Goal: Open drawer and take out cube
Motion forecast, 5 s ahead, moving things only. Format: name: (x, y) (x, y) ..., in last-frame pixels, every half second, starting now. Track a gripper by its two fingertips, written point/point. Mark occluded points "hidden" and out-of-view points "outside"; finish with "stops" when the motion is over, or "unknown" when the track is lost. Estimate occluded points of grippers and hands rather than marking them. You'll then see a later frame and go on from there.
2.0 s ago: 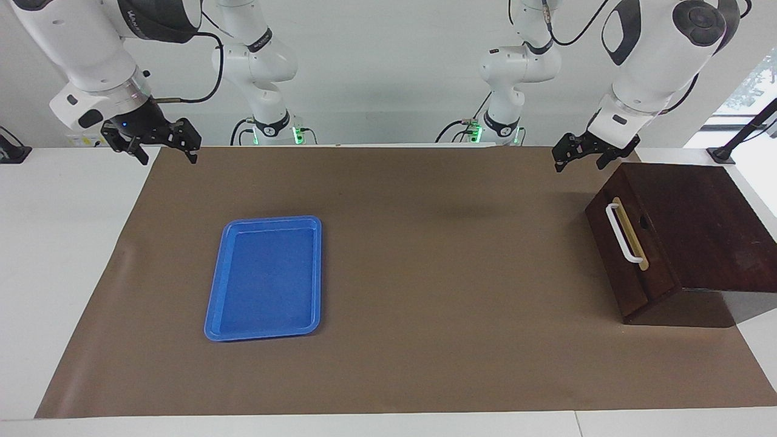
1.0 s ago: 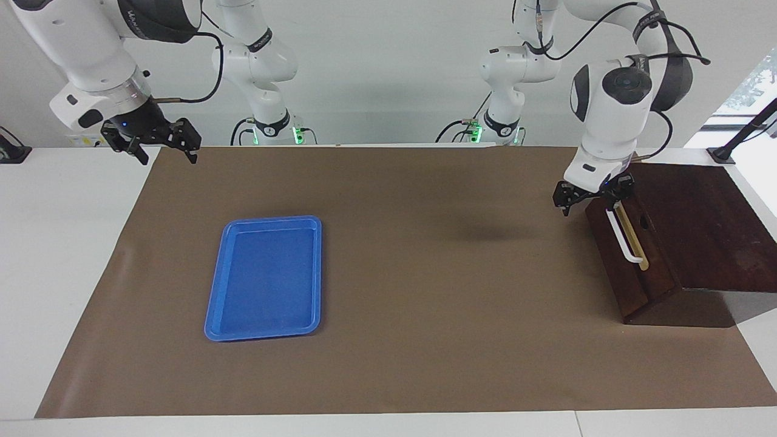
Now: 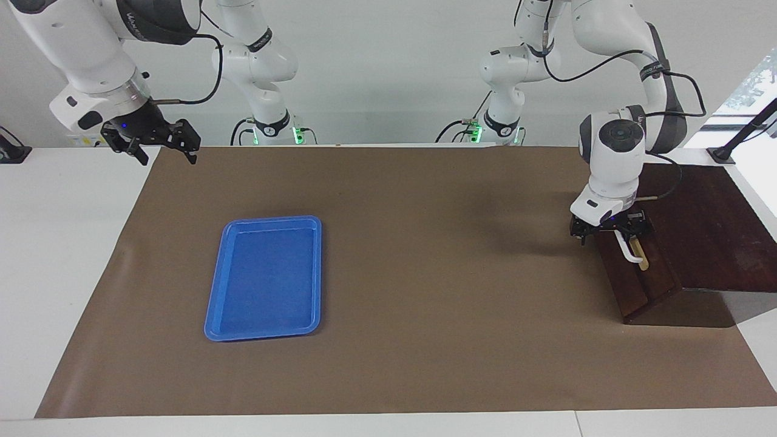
wooden drawer with white handle: (682, 234) (656, 234) (630, 234) (617, 234) stops
yellow cube: hidden (639, 233) (614, 231) (601, 231) (601, 231) (601, 231) (603, 232) (600, 230) (593, 210) (546, 193) (485, 201)
robot's left gripper: (586, 242)/(626, 241) (558, 249)/(596, 246) (533, 249)/(570, 246) (520, 248)/(556, 244) (535, 231)/(573, 222) (604, 230)/(635, 215) (591, 239)/(620, 225) (594, 241)/(614, 231) (600, 231)/(617, 222) (541, 199)/(553, 184) (496, 211)/(496, 194)
robot's right gripper: (147, 161)/(192, 160) (145, 161)/(190, 160) (145, 161)/(190, 160) (145, 161)/(190, 160) (147, 161)/(192, 160) (153, 162)/(197, 161) (200, 168)/(234, 176) (288, 182)/(309, 202) (364, 190)/(376, 215) (388, 186)/(396, 212) (399, 193)/(403, 221)

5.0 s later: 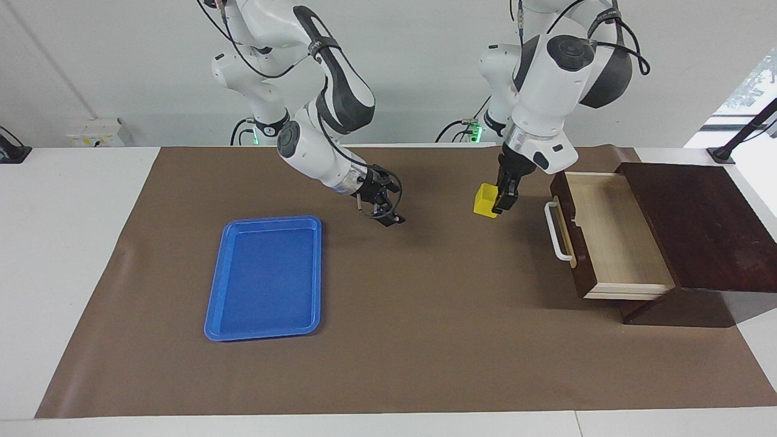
wooden drawer with white handle: (617, 234) (617, 234) (617, 234) (617, 234) (617, 234) (617, 234) (617, 234) (617, 234) (617, 234) (625, 234) (656, 234)
yellow cube: (488, 200) (455, 205) (447, 208) (443, 206) (441, 205) (441, 205) (442, 206) (444, 207) (441, 211) (389, 224) (314, 238)
robot's left gripper: (498, 211)/(499, 195) (464, 216)/(462, 199) (458, 218)/(455, 201) (454, 217)/(451, 200) (450, 215)/(448, 199) (450, 215)/(448, 199) (451, 216)/(449, 200) (451, 217)/(449, 200) (492, 233)/(486, 204) (550, 251)/(545, 222) (606, 253)/(599, 226)
robot's right gripper: (398, 192)/(403, 220) (411, 200)/(416, 229) (426, 192)/(435, 219) (426, 194)/(434, 221) (430, 194)/(438, 222) (430, 195)/(437, 223) (437, 202)/(441, 220) (437, 203)/(441, 220) (434, 206)/(438, 224) (413, 214)/(416, 232) (310, 234)/(311, 253)

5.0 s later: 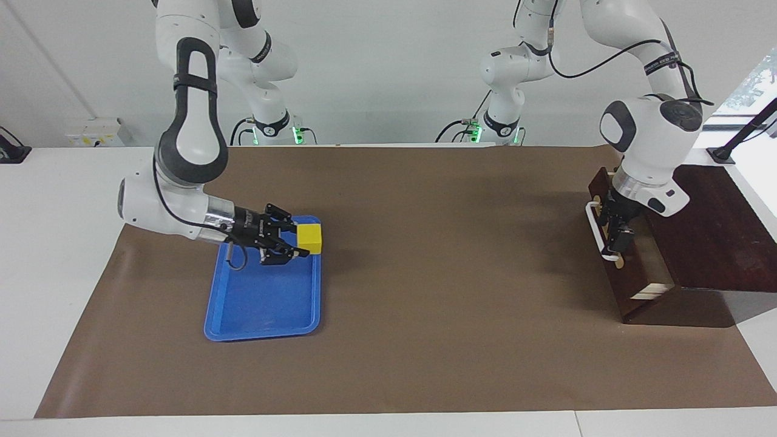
wooden drawer with white handle: (659, 234) (680, 234) stops
yellow cube: (308, 239) (294, 237) (287, 238) (289, 240) (290, 245) stops
robot's left gripper: (609, 253)/(603, 225) (624, 248)/(620, 221) (578, 199)/(593, 174) (564, 179)/(596, 166) (555, 188)/(590, 178) (555, 179)/(591, 170) (555, 179)/(591, 171) (556, 178)/(593, 171) (562, 171)/(600, 165) stops
robot's right gripper: (306, 234)/(307, 253) (292, 232)/(295, 249) (285, 235)/(287, 251) (290, 235)/(291, 251) (289, 241)/(288, 258) (292, 235)/(291, 263) (288, 221)/(284, 252) (260, 187)/(264, 214) (204, 170)/(235, 180) (155, 144)/(201, 143) (154, 167)/(199, 167)

